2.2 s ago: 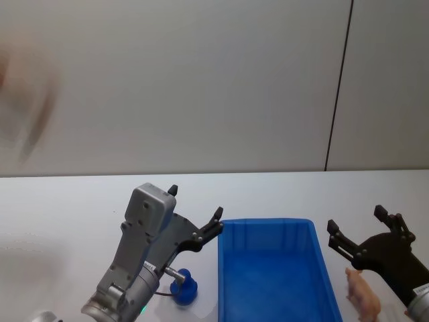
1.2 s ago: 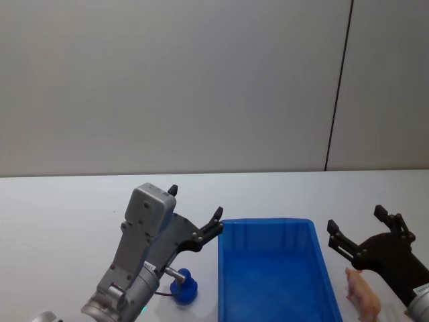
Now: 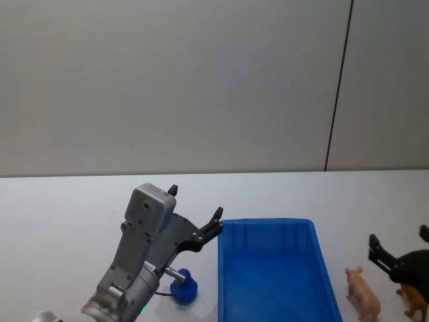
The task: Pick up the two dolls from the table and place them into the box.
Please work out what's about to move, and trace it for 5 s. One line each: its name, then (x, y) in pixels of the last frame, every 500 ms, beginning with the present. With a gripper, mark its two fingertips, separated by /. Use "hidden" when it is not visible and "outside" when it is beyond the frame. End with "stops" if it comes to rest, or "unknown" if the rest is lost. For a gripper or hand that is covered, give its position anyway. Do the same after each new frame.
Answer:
brown toy lion: (412, 289) (412, 289) (412, 289) (409, 284) (406, 280) (399, 268) (365, 237) (313, 245) (280, 276) (278, 280) (278, 281)
robot's right gripper: (372, 239)/(420, 230) (394, 259)/outside (401, 278)/outside (406, 293)/outside (413, 300)/(428, 299) (398, 281)/(412, 279) (365, 247)/(378, 244) (308, 242)/(320, 237) (272, 253)/(298, 241) (292, 250)/(331, 236) (337, 254)/(380, 242)

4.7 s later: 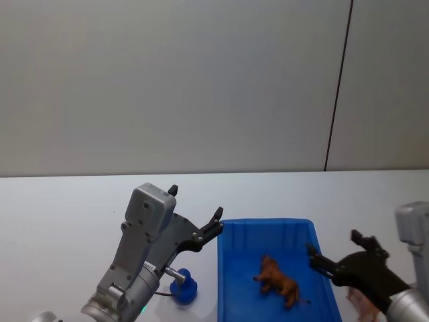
pink toy pig: (363, 295) (363, 295) (363, 295) (363, 295) (364, 289) (356, 261) (325, 234) (290, 243) (288, 259) (287, 274) (286, 287)
robot's right gripper: (310, 248)/(350, 234) (349, 264)/(393, 252) (357, 289)/(400, 278) (354, 305)/(390, 294) (361, 304)/(378, 299) (358, 278)/(374, 273) (323, 244)/(339, 238) (285, 241)/(307, 231) (290, 241)/(329, 224) (327, 238)/(370, 225) (342, 238)/(386, 226)

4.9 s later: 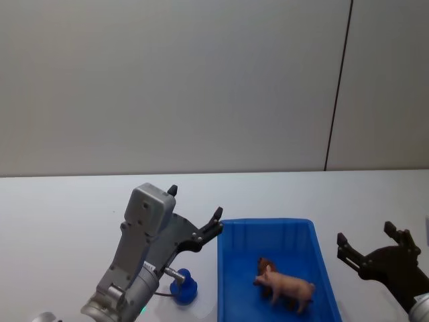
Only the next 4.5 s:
blue pawn-shaped toy: (184, 287) (184, 287) (184, 287) (184, 287) (184, 287) (184, 282) (184, 275) (184, 267) (209, 241) (229, 219)
robot's left gripper: (174, 189)/(217, 210) (168, 201)/(210, 221) (162, 222)/(202, 239) (160, 239)/(198, 256) (162, 251)/(198, 269) (169, 263)/(197, 277) (176, 271)/(187, 277) (179, 255)/(187, 259) (197, 219)/(203, 222) (229, 205)/(240, 211)

